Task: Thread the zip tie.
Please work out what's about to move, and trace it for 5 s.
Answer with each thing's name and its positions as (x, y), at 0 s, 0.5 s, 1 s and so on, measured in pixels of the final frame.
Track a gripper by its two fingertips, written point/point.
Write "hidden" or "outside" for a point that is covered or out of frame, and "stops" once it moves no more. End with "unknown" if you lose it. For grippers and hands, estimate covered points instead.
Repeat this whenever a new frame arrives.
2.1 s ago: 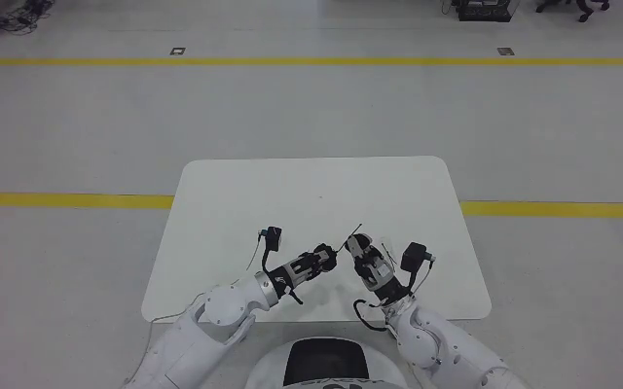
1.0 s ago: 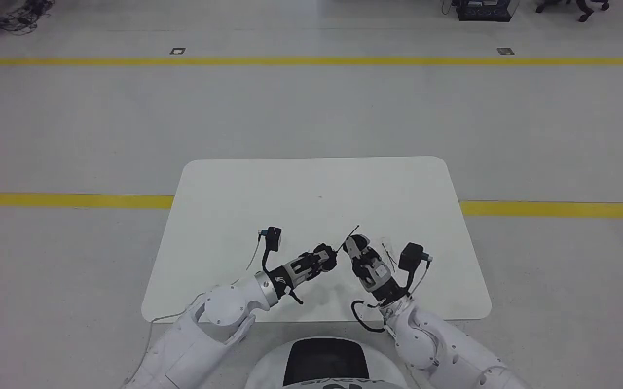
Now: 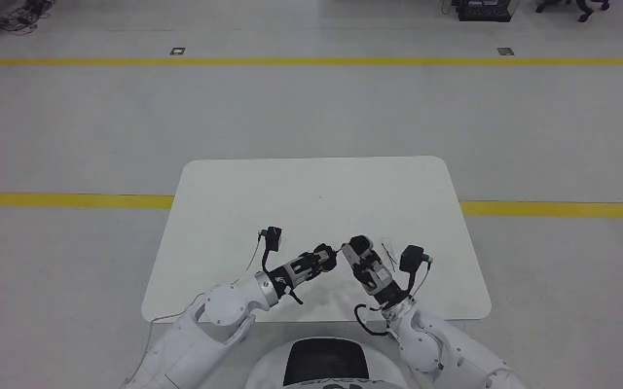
black zip tie: (347, 245) (348, 245) (349, 244) (349, 244) (349, 244) (349, 244) (350, 241) (350, 237) (354, 232) (358, 230) (359, 229)
black zip tie: (323, 258) (323, 258) (323, 258) (323, 258) (323, 258) (323, 258) (328, 259) (333, 258) (338, 255) (345, 255) (348, 255)
robot's left gripper: (333, 251)/(333, 251) (333, 251)/(333, 251) (333, 251)/(333, 251) (333, 251)/(333, 251) (333, 251)/(333, 251) (333, 251)/(333, 251) (333, 251)/(332, 250) (340, 251)/(340, 251) (348, 245)/(348, 245) (352, 243)/(352, 243) (359, 248)/(358, 248)
robot's right gripper: (343, 244)/(352, 238) (362, 250)/(376, 239) (365, 232)/(373, 228) (372, 240)/(367, 244) (381, 257)/(363, 267) (384, 271)/(363, 279) (415, 250)/(378, 270) (413, 251)/(374, 274) (414, 240)/(368, 268) (412, 236)/(364, 266) (411, 234)/(360, 264)

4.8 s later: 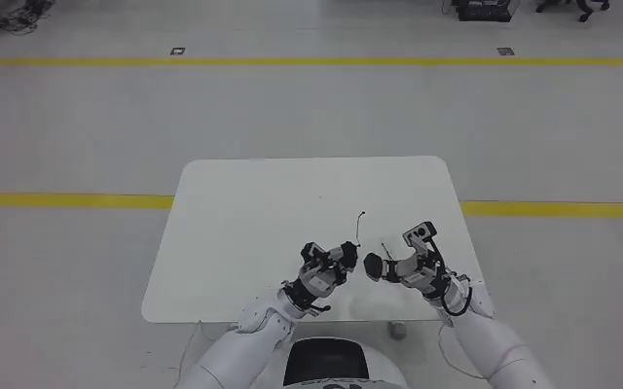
black zip tie: (358, 229) (361, 229) (359, 229) (357, 230) (356, 232) (361, 237) (367, 241) (369, 243) (372, 246) stops
robot's right gripper: (415, 234)/(363, 263) (394, 237)/(362, 257) (380, 242)/(366, 251) (375, 243)/(366, 249) (371, 242)/(364, 246) (366, 245)/(365, 245) (368, 245)/(368, 245) (370, 245)/(370, 245) stops

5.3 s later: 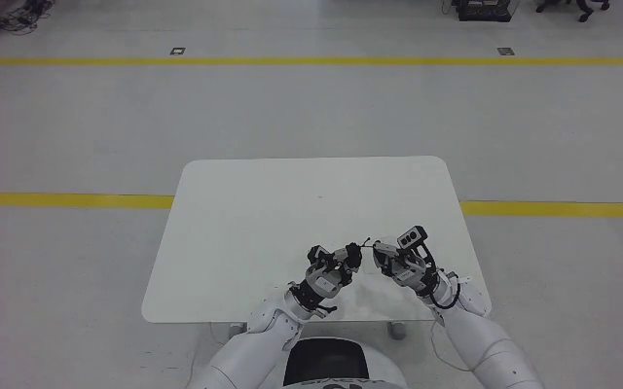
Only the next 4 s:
robot's left gripper: (359, 247)/(359, 246) (359, 247)/(359, 246) (359, 247)/(359, 246) (359, 247)/(359, 246) (359, 247)/(359, 246) (359, 247)/(359, 246) (359, 247)/(359, 246) (358, 243)/(357, 243) (348, 240)/(348, 239)
robot's right gripper: (373, 244)/(373, 244) (372, 244)/(372, 244) (371, 244)/(371, 244) (371, 244)/(370, 244) (371, 244)/(370, 245) (371, 245)/(371, 245) (375, 243)/(373, 245) (408, 224)/(369, 252) (438, 226)/(390, 248)

